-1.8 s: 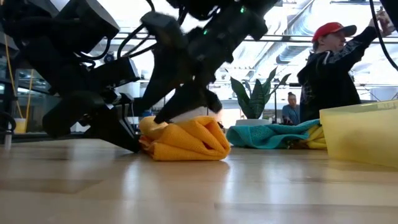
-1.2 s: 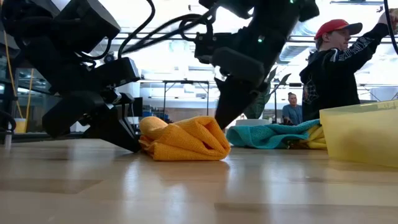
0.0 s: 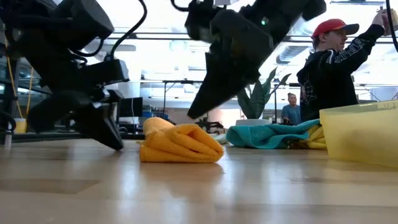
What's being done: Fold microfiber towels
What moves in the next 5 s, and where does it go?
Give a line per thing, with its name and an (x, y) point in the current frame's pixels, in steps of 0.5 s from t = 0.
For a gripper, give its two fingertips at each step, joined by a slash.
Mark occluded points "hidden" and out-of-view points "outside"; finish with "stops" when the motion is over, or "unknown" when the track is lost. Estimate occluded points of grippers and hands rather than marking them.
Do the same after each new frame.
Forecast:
orange microfiber towel: (180, 142) (180, 142) (180, 142) (180, 142) (180, 142) (180, 142) (181, 142) (183, 141) (185, 139) (177, 142) (172, 141)
robot's left gripper: (119, 140)/(119, 140) (99, 104)/(99, 104) (118, 12)/(118, 12) (118, 10)/(118, 10) (118, 10)/(118, 10) (117, 15)/(117, 15) (117, 18)/(117, 18) (117, 18)/(117, 18) (117, 18)/(117, 18) (113, 32)/(113, 32) (110, 49)/(110, 49)
robot's right gripper: (192, 117)/(192, 117) (235, 128)/(235, 128) (218, 39)/(218, 39) (219, 43)/(219, 43) (213, 31)/(213, 32) (199, 102)/(209, 110) (186, 128)/(202, 139) (181, 143)/(201, 154) (199, 153)/(218, 159) (171, 137)/(190, 151) (174, 148)/(183, 154)

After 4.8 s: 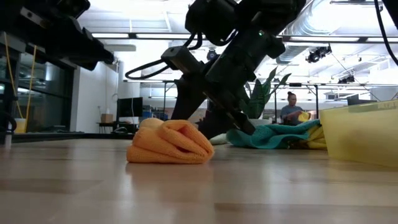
orange microfiber towel: (170, 142) (173, 139) (219, 109) (281, 26) (393, 7) hidden hidden (379, 76) (395, 56) hidden hidden
robot's left gripper: (110, 49)/(110, 49) (110, 51)/(110, 51) (111, 51)/(111, 51) (112, 51)/(112, 51) (112, 51)/(112, 51) (110, 50)/(110, 50) (114, 44)/(114, 44) (110, 28)/(110, 28) (106, 12)/(106, 12) outside outside
robot's right gripper: (170, 136)/(187, 149) (178, 148)/(179, 149) (213, 90)/(213, 90) outside outside outside outside outside outside outside outside

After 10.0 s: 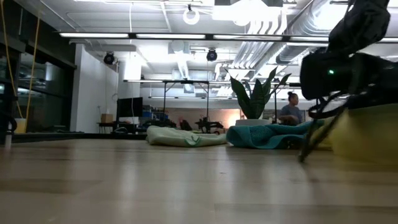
orange microfiber towel: hidden (381, 116) (371, 124) (366, 129) (364, 129) (364, 131) (363, 134) (362, 135) stops
yellow plastic bin: (365, 134) (354, 133) stops
robot's right gripper: outside outside outside outside (388, 79)/(384, 90) (351, 112)/(351, 112) (363, 136)/(363, 136) (363, 147)/(363, 147) (368, 110)/(368, 110) (262, 14)/(262, 14) outside

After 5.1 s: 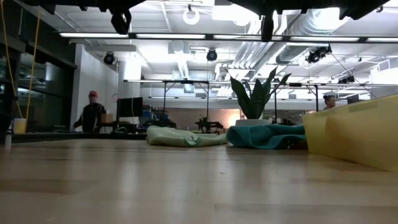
light green microfiber towel: (185, 138) (185, 138) (185, 138) (185, 138) (185, 137) (184, 137) (184, 137) (184, 137) (183, 136) (174, 130) (162, 128)
robot's left gripper: outside (158, 22)/(158, 20) (173, 91)/(175, 89) (180, 122)/(180, 120) (174, 129)/(174, 128) (178, 125)/(178, 125) (183, 125)/(182, 125) (184, 129)/(184, 129) (181, 123)/(181, 123) (168, 96)/(168, 96) (111, 86)/(111, 86)
robot's right gripper: outside (220, 6)/(220, 6) (220, 14)/(220, 14) (220, 16)/(220, 16) (220, 21)/(220, 21) (220, 24)/(220, 24) (220, 24)/(220, 24) (220, 24)/(220, 24) (220, 24)/(220, 24) (220, 27)/(220, 27) (221, 53)/(221, 53)

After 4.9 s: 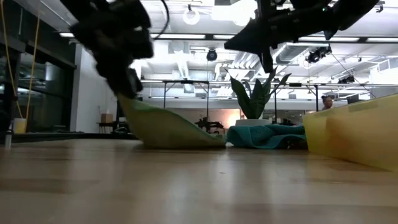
light green microfiber towel: (165, 128) (151, 127) (137, 126) (132, 125) (133, 125) (134, 124) (135, 124) (141, 120) (148, 115) (149, 120) (149, 124)
robot's left gripper: (131, 90)/(131, 90) (79, 80)/(79, 80) (90, 70)/(90, 70) (97, 69)/(97, 69) (97, 69)/(97, 69) (100, 66)/(100, 66) (100, 66)/(100, 66) (103, 57)/(103, 57) (116, 47)/(116, 47) (115, 57)/(115, 57) (114, 57)/(114, 57)
robot's right gripper: (223, 48)/(223, 48) (188, 80)/(188, 81) (169, 132)/(174, 135) (171, 143)/(175, 143) (173, 142)/(178, 141) (172, 141)/(175, 141) (172, 143)/(174, 143) (182, 109)/(182, 109) (205, 118)/(205, 118) (205, 132)/(206, 133) (210, 129)/(210, 132)

